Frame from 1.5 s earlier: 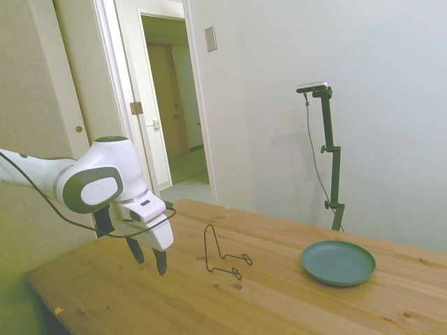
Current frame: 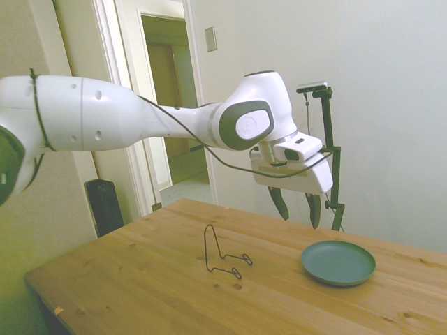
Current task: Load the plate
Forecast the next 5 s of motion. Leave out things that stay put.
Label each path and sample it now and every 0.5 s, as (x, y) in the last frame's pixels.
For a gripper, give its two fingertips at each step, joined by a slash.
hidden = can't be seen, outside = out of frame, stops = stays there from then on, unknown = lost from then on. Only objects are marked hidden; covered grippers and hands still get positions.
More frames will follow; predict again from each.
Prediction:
teal plate: (338, 263) (338, 263) (338, 263) (338, 263) (338, 263) (338, 263) (338, 263) (341, 264) (348, 267) (350, 272) (329, 247)
gripper: (315, 224)/(289, 216) (325, 224)/(299, 219) (319, 235)/(296, 234) (325, 244)/(302, 243) (316, 246)/(293, 245) (318, 253)/(296, 253) (323, 255)/(301, 256) (322, 257)/(306, 258) (319, 260)/(311, 260) (316, 258)/(316, 258) (300, 220)/(300, 220)

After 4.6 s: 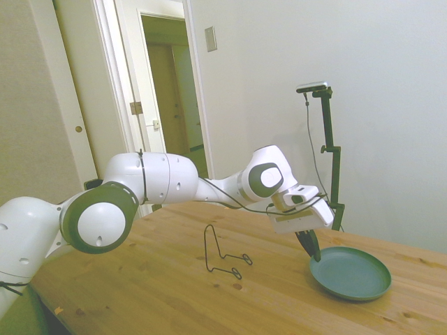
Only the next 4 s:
teal plate: (351, 274) (324, 240) (286, 236) (249, 228) (219, 232) (212, 232) (212, 234) (214, 239) (216, 241)
gripper: (316, 256)/(316, 256) (290, 215)/(290, 215) (247, 213)/(247, 213) (222, 204)/(222, 204) (195, 209)/(195, 209) (190, 211)/(190, 211) (192, 213)/(192, 213) (195, 218)/(195, 218) (197, 219)/(197, 219)

